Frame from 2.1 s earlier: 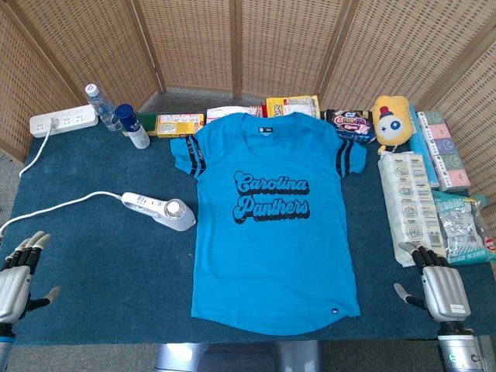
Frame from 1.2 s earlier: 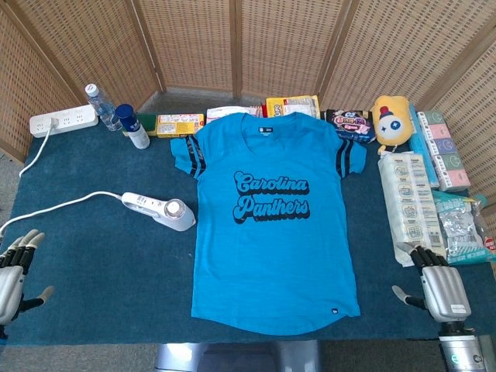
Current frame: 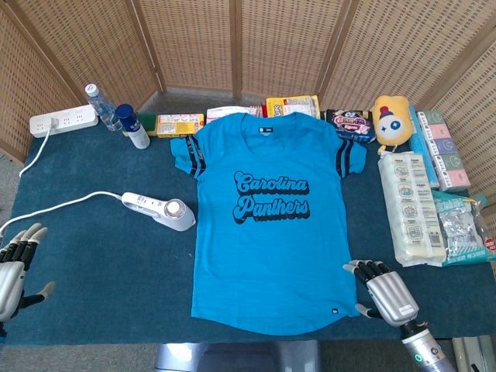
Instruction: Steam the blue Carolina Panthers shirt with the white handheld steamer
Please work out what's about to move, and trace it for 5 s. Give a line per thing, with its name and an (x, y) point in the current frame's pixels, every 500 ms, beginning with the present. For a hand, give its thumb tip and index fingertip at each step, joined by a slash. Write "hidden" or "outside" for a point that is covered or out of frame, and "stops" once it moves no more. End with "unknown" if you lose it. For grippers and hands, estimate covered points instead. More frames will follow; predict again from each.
left robot hand: (54, 283)/(47, 229) (52, 285)/(43, 230) (53, 286)/(45, 231) (55, 287)/(47, 231) (52, 288)/(44, 232) (54, 288)/(47, 234) (61, 287)/(53, 233) (64, 286)/(57, 232) (62, 287)/(55, 233) (60, 288)/(53, 234) (58, 288)/(51, 235)
right robot hand: (357, 306)/(344, 267) (358, 312)/(343, 274) (360, 312)/(344, 276) (359, 313)/(343, 277) (351, 312)/(334, 275) (340, 303)/(324, 268) (350, 304)/(336, 268) (364, 311)/(350, 274) (357, 313)/(340, 277) (346, 308)/(331, 276) (336, 302)/(327, 281)

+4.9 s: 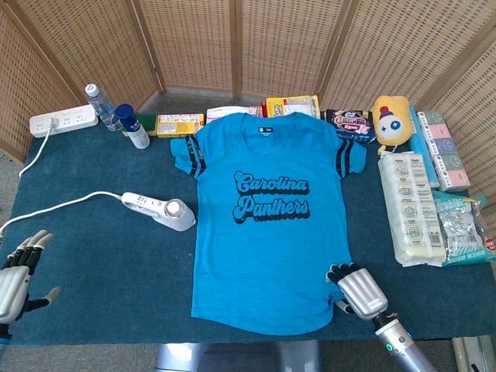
white handheld steamer: (162, 212) (162, 212) (162, 212) (162, 212) (162, 212) (162, 212) (162, 212) (162, 212) (162, 212) (164, 210) (171, 206)
left robot hand: (59, 288)/(51, 235) (57, 287)/(48, 233) (57, 286)/(48, 233) (57, 285)/(49, 231) (68, 279)/(67, 227) (97, 257)/(105, 209) (123, 226)/(138, 185) (136, 215)/(152, 177) (144, 212)/(160, 177) (156, 208)/(170, 177) (163, 207)/(175, 189)
right robot hand: (336, 302)/(327, 279) (333, 299)/(329, 287) (335, 300)/(329, 289) (332, 296)/(327, 289) (333, 292)/(329, 286) (335, 291)/(331, 286) (336, 291)/(332, 284) (339, 289)/(335, 283) (341, 288)/(337, 281) (345, 286)/(341, 279) (349, 284)/(345, 278)

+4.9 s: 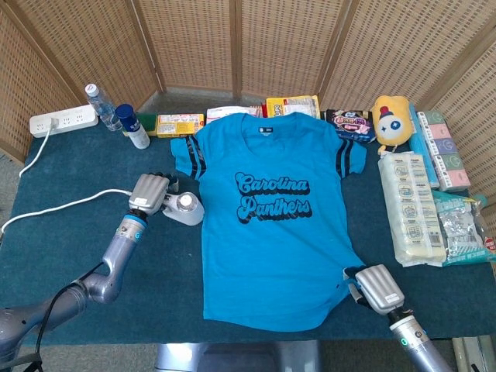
white handheld steamer: (171, 206) (169, 207) (164, 207) (164, 207) (181, 212) (222, 227) (244, 242) (251, 255) (243, 249) (234, 242) (248, 263)
left robot hand: (164, 207)/(176, 188) (160, 208)/(170, 191) (153, 209)/(163, 193) (151, 209)/(162, 192) (167, 212)/(180, 195) (208, 226)/(222, 212) (231, 241)/(246, 226) (238, 254)/(254, 239) (230, 249)/(246, 233) (221, 243)/(235, 227) (237, 261)/(252, 247)

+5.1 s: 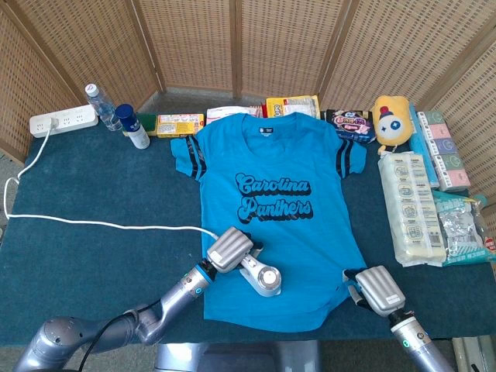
white handheld steamer: (253, 268) (243, 253) (235, 245) (242, 253) (244, 248) (240, 235) (238, 233) (237, 241) (239, 254) (241, 266) (238, 263)
left robot hand: (241, 266)/(257, 252) (230, 254)/(246, 238) (222, 246)/(238, 230) (230, 253)/(245, 238) (231, 249)/(247, 234) (228, 237)/(242, 221) (226, 234)/(240, 219) (225, 241)/(240, 226) (227, 253)/(243, 238) (227, 264)/(244, 250) (225, 261)/(241, 247)

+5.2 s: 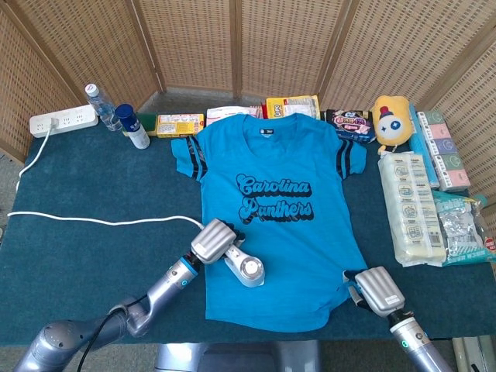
white handheld steamer: (236, 259) (227, 238) (229, 238) (235, 247) (203, 231) (180, 216) (168, 207) (167, 207) (165, 207) (161, 206) (160, 206)
left robot hand: (224, 257)/(239, 242) (214, 238)/(228, 222) (216, 237)/(230, 221) (222, 245)/(237, 229) (189, 231)/(203, 215) (166, 217)/(179, 201) (155, 210)/(166, 193) (154, 209)/(164, 191) (153, 209)/(162, 190) (149, 208)/(159, 181) (149, 208)/(164, 158)
right robot hand: (350, 288)/(344, 281) (350, 287)/(345, 280) (351, 287)/(346, 280) (352, 288)/(346, 281) (349, 288)/(345, 282) (347, 288)/(342, 282) (345, 288)/(341, 281) (345, 288)/(340, 281) (345, 288)/(341, 281) (346, 289)/(340, 280) (346, 297)/(337, 273)

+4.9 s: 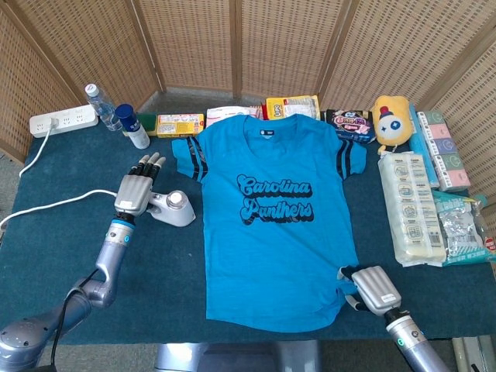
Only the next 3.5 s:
left robot hand: (149, 208)/(164, 158) (151, 208)/(165, 161) (153, 211)/(164, 166) (155, 216)/(163, 170) (158, 222)/(161, 175) (141, 234)/(142, 184) (98, 258)/(93, 204) (45, 286)/(36, 235)
right robot hand: (346, 296)/(338, 277) (348, 299)/(335, 261) (348, 298)/(335, 258) (348, 298)/(335, 257) (349, 298)/(336, 257) (353, 295)/(343, 253) (363, 288)/(358, 251) (382, 281)/(381, 256)

